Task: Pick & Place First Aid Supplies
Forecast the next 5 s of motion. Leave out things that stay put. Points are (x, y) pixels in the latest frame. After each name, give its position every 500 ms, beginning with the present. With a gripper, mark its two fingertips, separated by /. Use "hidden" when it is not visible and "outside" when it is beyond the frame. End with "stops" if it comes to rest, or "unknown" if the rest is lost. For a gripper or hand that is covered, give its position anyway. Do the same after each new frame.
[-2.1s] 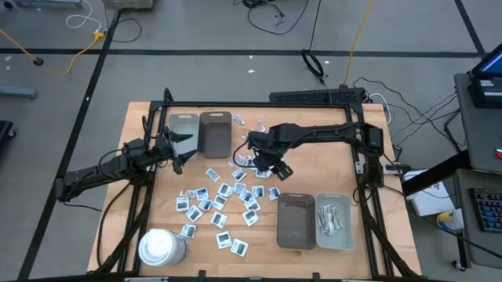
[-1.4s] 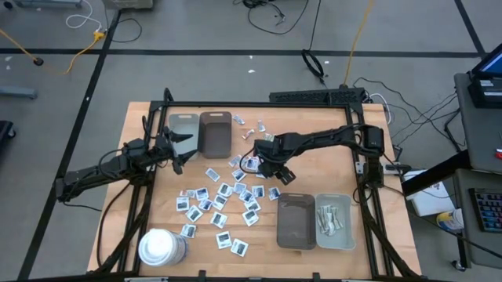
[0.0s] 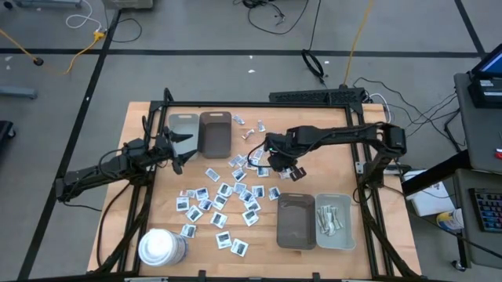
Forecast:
robot's right gripper: (280, 162)/(280, 162) (290, 163)/(290, 163) (307, 177)/(307, 177) (330, 198)/(330, 198) (333, 214)/(333, 214) (333, 216)/(334, 216) (329, 215)/(339, 212) (322, 204)/(327, 195) (314, 195)/(310, 185) (301, 177)/(295, 169) (280, 148)/(275, 141)

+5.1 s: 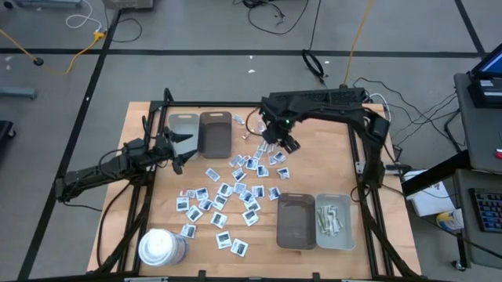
wrapped bandage strip: (272, 143) (272, 143) (272, 143) (272, 143) (275, 139) (288, 134) (294, 148) (313, 184) hidden hidden hidden
robot's right gripper: (276, 144)/(271, 137) (272, 140)/(268, 133) (270, 144)/(266, 139) (274, 145)/(272, 143) (274, 139)/(274, 139) (282, 134)/(282, 134) (292, 139)/(292, 139) (308, 177)/(308, 177) (330, 207)/(330, 207) (329, 211)/(331, 211) (326, 211)/(337, 208)

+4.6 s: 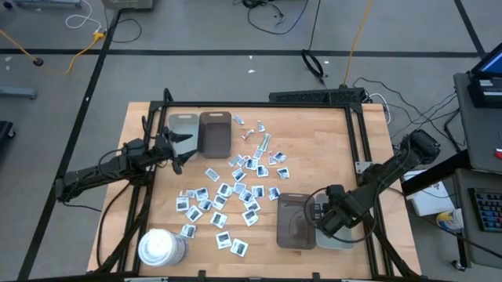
wrapped bandage strip: (265, 143) (265, 143) (265, 143) (265, 143) (265, 143) (265, 143) (265, 143) (265, 143) (267, 142) (273, 137) (278, 128)
robot's right gripper: (328, 212)/(332, 211) (326, 209)/(336, 205) (311, 202)/(313, 192) (293, 180)/(287, 172) (281, 155)/(276, 148) (267, 137)/(262, 130) (266, 143)/(260, 136) (265, 142)/(263, 140) (268, 143)/(268, 143) (273, 137)/(273, 137) (283, 128)/(283, 128)

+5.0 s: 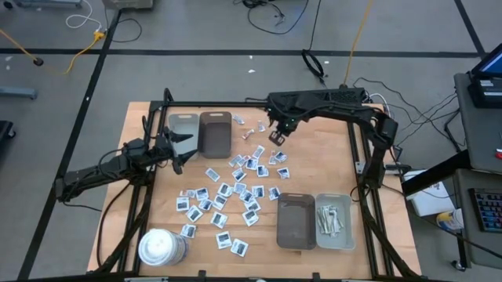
wrapped bandage strip: (278, 128) hidden hidden hidden hidden hidden hidden (333, 218) stops
robot's right gripper: (283, 128)/(283, 128) (293, 143)/(293, 143) (312, 176)/(312, 176) (335, 206)/(335, 206) (331, 214)/(331, 214) (327, 217)/(334, 215) (327, 211)/(335, 205) (322, 210)/(323, 199) (314, 187)/(312, 177) (298, 157)/(298, 147) (281, 152)/(282, 143)

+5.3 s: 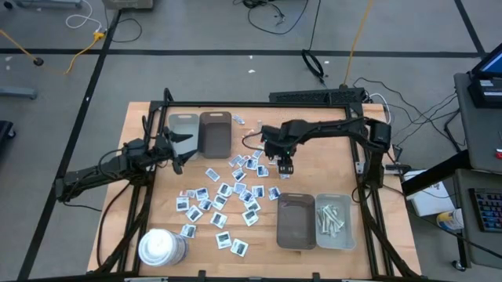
robot's right gripper: (280, 162)/(280, 153) (277, 160)/(277, 154) (281, 160)/(281, 159) (289, 155)/(289, 155) (299, 166)/(299, 166) (302, 197)/(302, 197) (295, 213)/(295, 213) (297, 219)/(297, 215) (293, 221)/(292, 208) (290, 208)/(288, 196) (284, 177)/(284, 166)

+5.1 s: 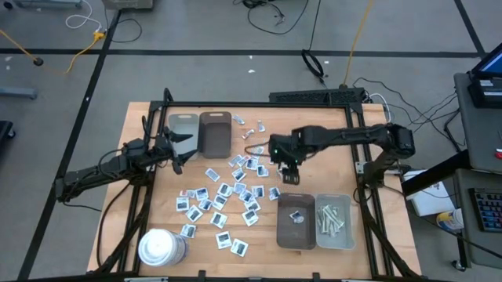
robot's right gripper: (284, 172)/(285, 161) (281, 169)/(282, 159) (280, 175)/(282, 165) (280, 175)/(281, 167) (283, 167)/(283, 167) (289, 165)/(289, 165) (294, 196)/(294, 196) (299, 219)/(299, 219) (294, 229)/(294, 229) (294, 230)/(294, 227) (293, 235)/(293, 222)

